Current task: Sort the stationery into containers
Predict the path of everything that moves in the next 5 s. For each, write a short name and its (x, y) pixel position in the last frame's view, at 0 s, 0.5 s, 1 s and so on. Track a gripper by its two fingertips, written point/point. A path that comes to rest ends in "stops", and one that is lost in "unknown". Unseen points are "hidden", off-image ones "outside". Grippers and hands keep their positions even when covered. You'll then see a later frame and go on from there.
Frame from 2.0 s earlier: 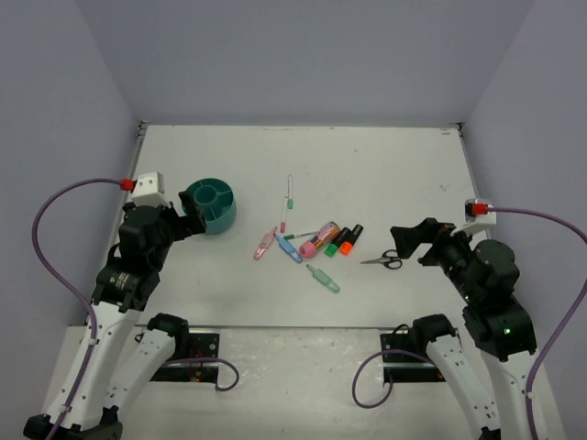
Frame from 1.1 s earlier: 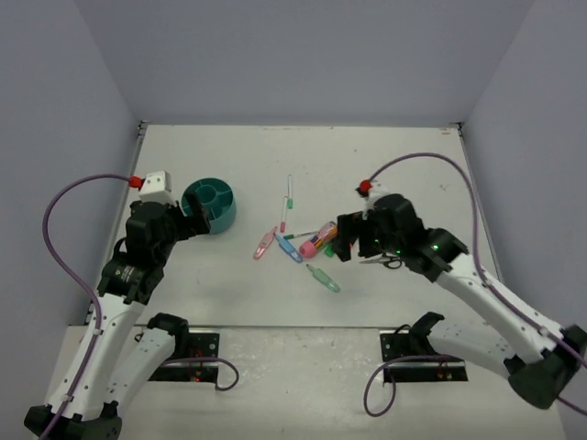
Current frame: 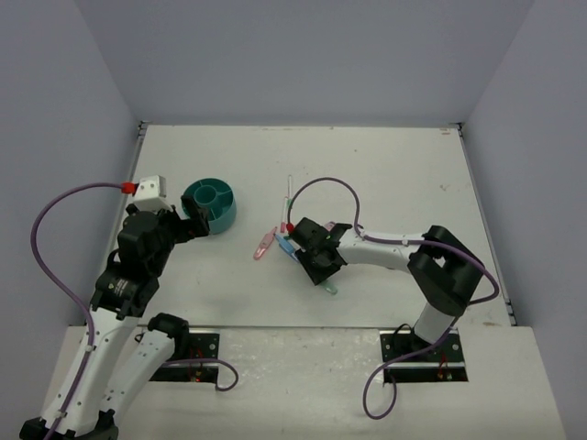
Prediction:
green translucent correction tape pen: (322, 280) (319, 283) (303, 258) (298, 256) (297, 252) (290, 252) (291, 244) (293, 231) (293, 225) stops
robot's left gripper: (170, 213)/(205, 208) (182, 214)/(215, 211) (274, 227)/(291, 232) (296, 227)/(303, 230) (299, 227)/(300, 227) (289, 228)/(290, 228) (282, 208)/(282, 209) (291, 210)/(291, 210) (292, 210)/(293, 210) (285, 212)/(285, 212) (286, 211)/(286, 211)
robot's right gripper: (316, 281)/(324, 276) (313, 280)/(319, 276) (298, 256)/(304, 252) (292, 254)/(297, 250) (294, 246)/(300, 243) (287, 250)/(292, 246) (288, 271)/(304, 258) (292, 261)/(306, 249) (291, 248)/(296, 244) (289, 274)/(306, 258) (300, 268)/(316, 255)

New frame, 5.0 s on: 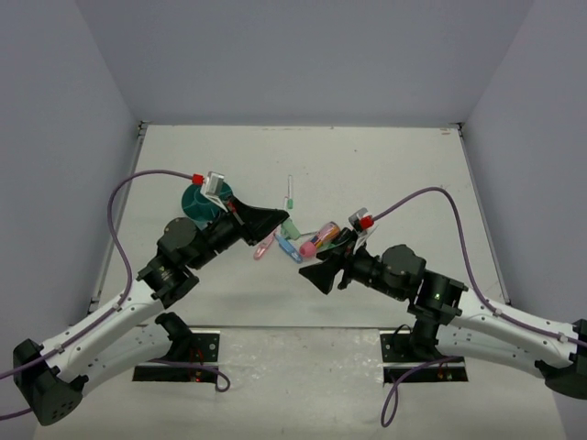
green translucent correction tape pen: (289, 226) (295, 236) (296, 235) (296, 234) (293, 223) (283, 228) (279, 233) (279, 232) (272, 226) (278, 228) (284, 228)
robot's left gripper: (286, 211)/(286, 211) (293, 219)/(293, 219) (294, 222)/(295, 222) (296, 223)/(297, 225) (278, 210)/(293, 209) (293, 219)/(297, 219) (289, 218)/(290, 219) (291, 217)/(291, 217) (290, 213)/(290, 215) (267, 193)/(282, 207) (281, 203)/(284, 209)
robot's right gripper: (300, 268)/(316, 255) (302, 246)/(311, 243) (290, 246)/(294, 245) (291, 240)/(292, 240) (293, 236)/(294, 235) (279, 246)/(280, 245) (280, 247)/(281, 246) (279, 246)/(280, 244) (271, 235)/(272, 233) (279, 240)/(280, 238) (286, 243)/(287, 241)

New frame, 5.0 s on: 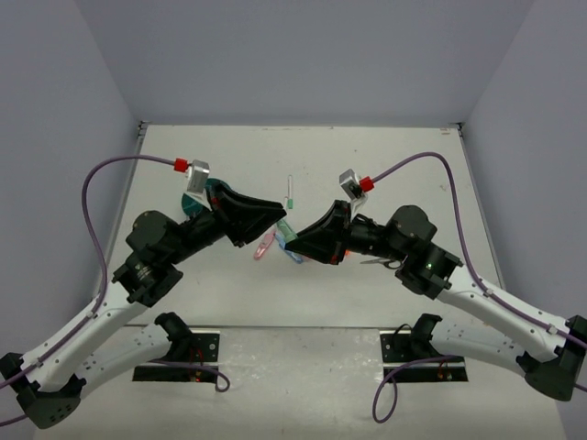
green translucent correction tape pen: (284, 228) (285, 229) (279, 230) (282, 229) (281, 210) hidden hidden hidden hidden hidden (227, 206)
robot's left gripper: (281, 203)/(284, 209) (289, 210)/(290, 212) (283, 211)/(284, 216) (296, 231)/(296, 233) (282, 193)/(284, 195) (238, 172)/(241, 173) (234, 169)/(237, 170) (227, 190)/(229, 191) (219, 194)/(239, 198) (218, 177)/(251, 174) (188, 191)/(223, 189)
robot's right gripper: (286, 243)/(287, 241) (286, 240)/(287, 238) (278, 241)/(278, 239) (283, 246)/(283, 244) (299, 252)/(312, 225) (328, 248)/(352, 230) (330, 254)/(354, 236) (330, 259)/(354, 241) (324, 261)/(348, 243) (297, 248)/(306, 244) (282, 246)/(294, 239)

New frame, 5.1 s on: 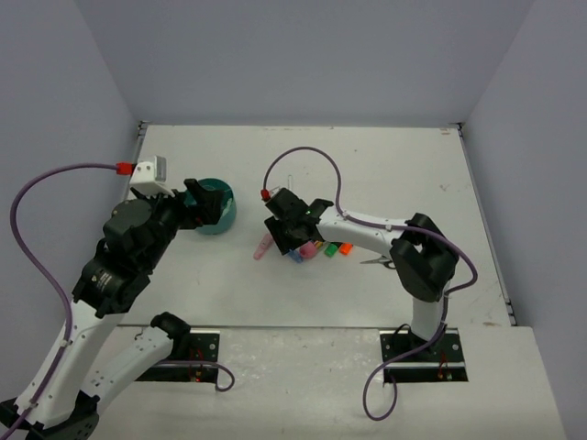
blue translucent correction tape pen: (289, 248) (289, 249) (288, 250) (285, 235) (281, 226) (278, 225) (276, 220) (277, 225) (276, 222) (267, 195) (274, 203)
robot's left gripper: (187, 192)/(222, 190) (193, 200)/(228, 200) (196, 206)/(230, 207) (214, 211)/(244, 214) (256, 204)/(269, 208) (272, 207)/(275, 208) (277, 207)/(278, 208) (276, 211)/(277, 211) (275, 208)/(275, 208) (266, 179)/(267, 179) (276, 194)/(277, 194)
robot's right gripper: (283, 249)/(295, 241) (288, 254)/(296, 249) (288, 256)/(294, 252) (295, 251)/(301, 247) (284, 241)/(290, 237) (278, 236)/(285, 232) (278, 234)/(284, 230) (278, 239)/(284, 235) (280, 240)/(286, 236) (284, 271)/(306, 254) (290, 239)/(300, 232)

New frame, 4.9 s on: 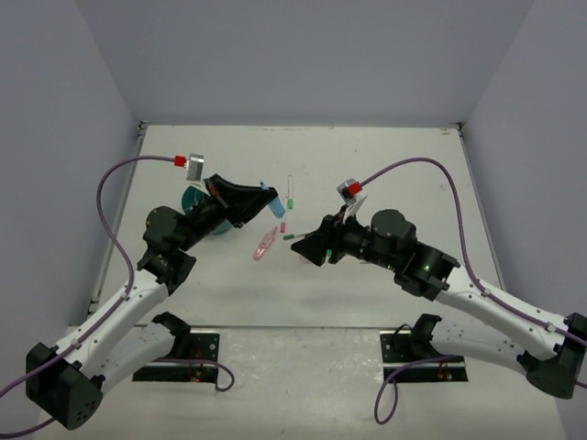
blue translucent correction tape pen: (273, 202) (278, 214) (280, 211) (286, 208) (282, 209) (277, 207) (275, 211) (279, 228) (281, 230) (276, 226) (270, 210)
robot's left gripper: (275, 189)/(275, 190) (280, 203)/(281, 204) (284, 206)/(284, 206) (281, 201)/(290, 214) (293, 216)/(301, 221) (296, 217)/(300, 219) (299, 220)/(301, 221) (289, 212)/(293, 215) (292, 212)/(294, 215) (292, 209)/(293, 211) (285, 206)/(291, 215)
robot's right gripper: (292, 245)/(304, 237) (275, 229)/(282, 223) (274, 226)/(278, 222) (279, 221)/(280, 220) (277, 225)/(278, 224) (274, 224)/(275, 222) (272, 226)/(273, 223) (282, 249)/(283, 247) (286, 248)/(286, 246) (281, 242)/(281, 240) (273, 233)/(274, 231)

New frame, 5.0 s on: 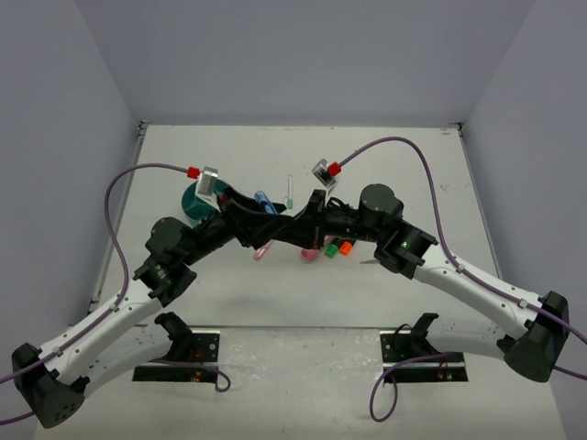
blue translucent correction tape pen: (270, 209) (286, 224) (294, 229) (294, 228) (291, 235) (299, 254) (275, 212) hidden hidden hidden hidden
robot's left gripper: (284, 205)/(291, 215) (265, 184)/(279, 200) (291, 209)/(292, 213) (297, 213)/(297, 215) (288, 214)/(289, 217) (295, 249)/(295, 252) (284, 203)/(286, 205) (220, 172)/(223, 172) (216, 177)/(219, 177) (216, 191)/(232, 191) (209, 188)/(242, 185)
robot's right gripper: (273, 233)/(274, 231) (285, 241)/(286, 239) (293, 244)/(293, 242) (292, 244)/(293, 241) (290, 244)/(290, 241) (306, 269)/(305, 264) (309, 260)/(321, 228) (333, 242)/(357, 222) (332, 246)/(356, 226) (326, 246)/(349, 226) (290, 240)/(319, 235)

